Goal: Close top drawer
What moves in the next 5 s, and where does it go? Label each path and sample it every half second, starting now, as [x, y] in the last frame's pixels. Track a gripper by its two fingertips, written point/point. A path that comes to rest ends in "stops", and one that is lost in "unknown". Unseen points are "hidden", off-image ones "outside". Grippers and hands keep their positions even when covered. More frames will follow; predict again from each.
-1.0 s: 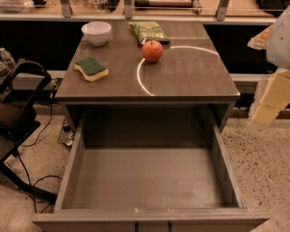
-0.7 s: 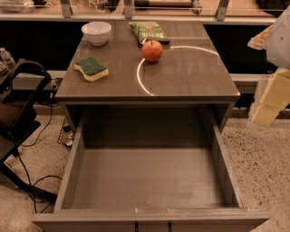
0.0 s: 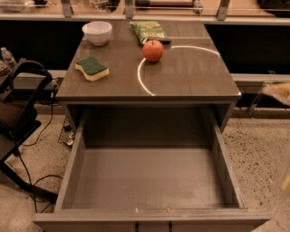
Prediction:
gray drawer with black handle: [150, 170] [150, 170] [150, 170] [150, 170] [150, 170] [150, 170] [150, 170] [150, 168] [150, 159] [150, 157] [150, 155]
robot gripper with yellow fingers: [263, 90]/[282, 190] [270, 145]/[287, 226] [259, 188]/[277, 230] [247, 193]/[261, 230] outside outside outside outside outside [181, 222]/[199, 227] [181, 223]/[199, 227]

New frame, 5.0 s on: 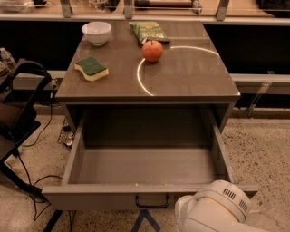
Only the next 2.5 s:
gray drawer with black handle: [150, 155] [150, 148] [150, 144] [149, 136] [149, 127] [149, 121]
robot gripper with yellow fingers: [181, 223]/[199, 227] [178, 208]/[196, 213] [175, 199]/[193, 204] [172, 181]/[189, 185] [169, 163]/[186, 165] [168, 151]/[183, 153]

